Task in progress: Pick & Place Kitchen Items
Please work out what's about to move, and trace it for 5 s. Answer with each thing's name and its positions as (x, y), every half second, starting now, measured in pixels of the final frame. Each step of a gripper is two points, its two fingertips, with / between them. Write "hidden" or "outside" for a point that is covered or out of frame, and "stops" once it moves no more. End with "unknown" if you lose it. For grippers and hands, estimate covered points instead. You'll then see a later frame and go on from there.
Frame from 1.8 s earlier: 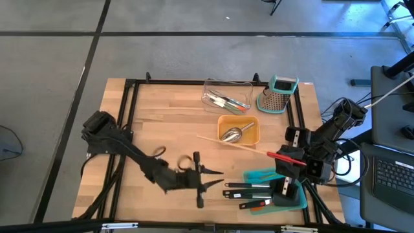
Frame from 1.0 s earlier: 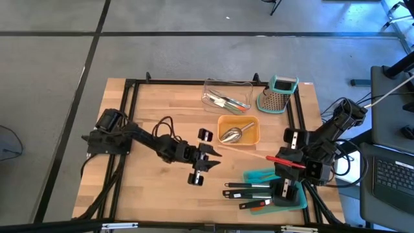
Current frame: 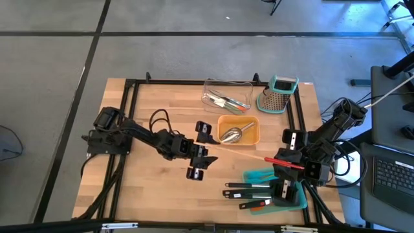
red spatula with wooden handle: (253, 157) (252, 157) (253, 158) (255, 158) (252, 161) (241, 168) (236, 173) (233, 182) (231, 187) (230, 190) (229, 193)
robot's left gripper: (219, 143)/(217, 155) (216, 137)/(214, 154) (219, 146)/(218, 147) (221, 152)/(221, 153) (217, 163)/(218, 164) (209, 170)/(210, 171) (209, 176)/(209, 176) (213, 184)/(213, 184) (212, 183)/(212, 184) (210, 190)/(210, 191) (211, 188)/(211, 189)
robot's right gripper: (277, 164)/(278, 161) (276, 165)/(277, 162) (277, 164)/(278, 161) (271, 169)/(273, 160) (250, 174)/(255, 154) (267, 169)/(275, 152) (273, 176)/(280, 158) (267, 177)/(274, 160) (244, 191)/(250, 173) (219, 200)/(217, 184) (223, 207)/(219, 193)

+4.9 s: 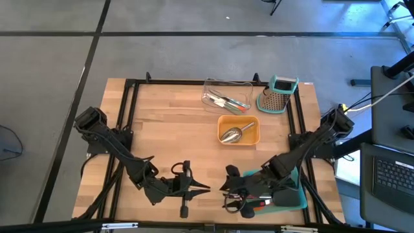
red spatula with wooden handle: (229, 192) (229, 191) (237, 192) (256, 195) (261, 192) (262, 188) (262, 186) (263, 186) (267, 184) stops
robot's left gripper: (211, 189)/(211, 189) (210, 187)/(210, 187) (209, 188)/(209, 195) (203, 190)/(202, 200) (204, 187)/(204, 197) (207, 184)/(208, 194) (210, 183)/(210, 192) (210, 183)/(210, 192) (209, 186)/(209, 195) (206, 188)/(206, 196) (207, 185)/(207, 192)
robot's right gripper: (223, 207)/(219, 193) (218, 194)/(218, 193) (224, 194)/(224, 193) (251, 194)/(251, 193) (261, 191)/(261, 190) (268, 185)/(268, 185) (268, 190)/(267, 188) (262, 186)/(261, 178) (268, 201)/(265, 193) (266, 203)/(264, 195) (279, 163)/(280, 159)

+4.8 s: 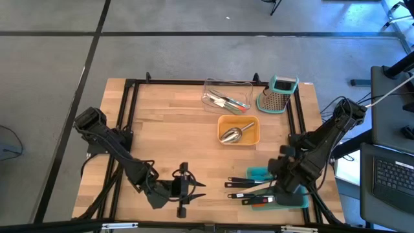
red spatula with wooden handle: (267, 185) (267, 185) (268, 187) (269, 195) (269, 201) stops
teal bin with utensils: (277, 188) (277, 188) (277, 190) (277, 199) (277, 206) stops
orange bin: (239, 131) (239, 131) (239, 131) (239, 131) (239, 131) (239, 131) (239, 131) (231, 128) (227, 126) (226, 124) (225, 121)
metal scoop: (236, 133) (236, 133) (236, 133) (236, 133) (236, 133) (236, 133) (236, 133) (228, 131) (224, 128) (223, 126) (222, 124)
robot's left gripper: (206, 186)/(206, 194) (206, 185)/(206, 192) (206, 186)/(206, 193) (206, 186)/(206, 193) (206, 185)/(207, 192) (202, 149)/(202, 149) (203, 145)/(203, 145) (201, 143)/(201, 143) (203, 133)/(203, 133) (206, 124)/(206, 124) (205, 121)/(205, 121)
robot's right gripper: (273, 176)/(274, 169) (276, 159)/(276, 158) (275, 164)/(275, 164) (277, 176)/(277, 176) (274, 182)/(274, 182) (266, 147)/(266, 147) (262, 143)/(262, 143) (249, 138)/(249, 138) (245, 128)/(245, 128) (244, 127)/(244, 127) (244, 121)/(244, 121)

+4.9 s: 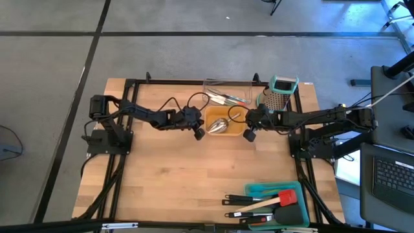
robot's left gripper: (205, 122)/(205, 122) (200, 121)/(200, 121) (199, 126)/(199, 126) (200, 127)/(200, 127) (205, 133)/(205, 133) (193, 130)/(193, 130) (182, 125)/(182, 126) (175, 124)/(175, 124) (165, 124)/(165, 124) (161, 124)/(161, 124) (161, 123)/(161, 123)
robot's right gripper: (244, 122)/(244, 122) (244, 123)/(244, 123) (246, 124)/(246, 124) (251, 130)/(251, 130) (257, 128)/(257, 128) stops

